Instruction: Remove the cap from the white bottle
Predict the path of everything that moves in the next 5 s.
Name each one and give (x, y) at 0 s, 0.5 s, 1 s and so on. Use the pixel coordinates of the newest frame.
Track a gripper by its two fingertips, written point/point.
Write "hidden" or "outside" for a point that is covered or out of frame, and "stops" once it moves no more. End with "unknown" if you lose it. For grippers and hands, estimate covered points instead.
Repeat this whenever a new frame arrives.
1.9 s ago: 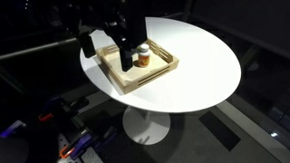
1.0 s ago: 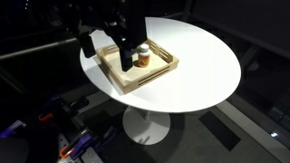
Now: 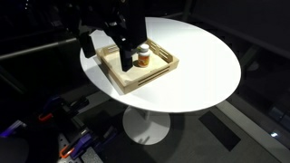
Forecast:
gripper: (126, 69)/(92, 57) (130, 62)/(97, 51) (143, 39)/(111, 33) (152, 28)/(123, 24) (155, 31)/(131, 26) (155, 34)/(132, 28) (155, 36)/(133, 31) (155, 39)/(135, 33) (154, 44)/(136, 38) (155, 47)/(138, 41) (154, 46)/(137, 41)

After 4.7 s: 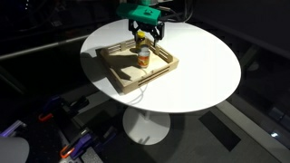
white bottle cap: (144, 48) (144, 48) (144, 48) (144, 48) (145, 49) (146, 50) (146, 50) (146, 48) (144, 49) (139, 50) (132, 51)
gripper: (154, 46)/(137, 41) (154, 47)/(137, 41) (153, 48)/(138, 43) (151, 49)/(140, 46) (151, 50)/(143, 48) (151, 52)/(144, 49) (151, 53)/(145, 49) (151, 50)/(144, 46) (151, 50)/(143, 46) (152, 49)/(143, 45) (154, 38)/(138, 33)

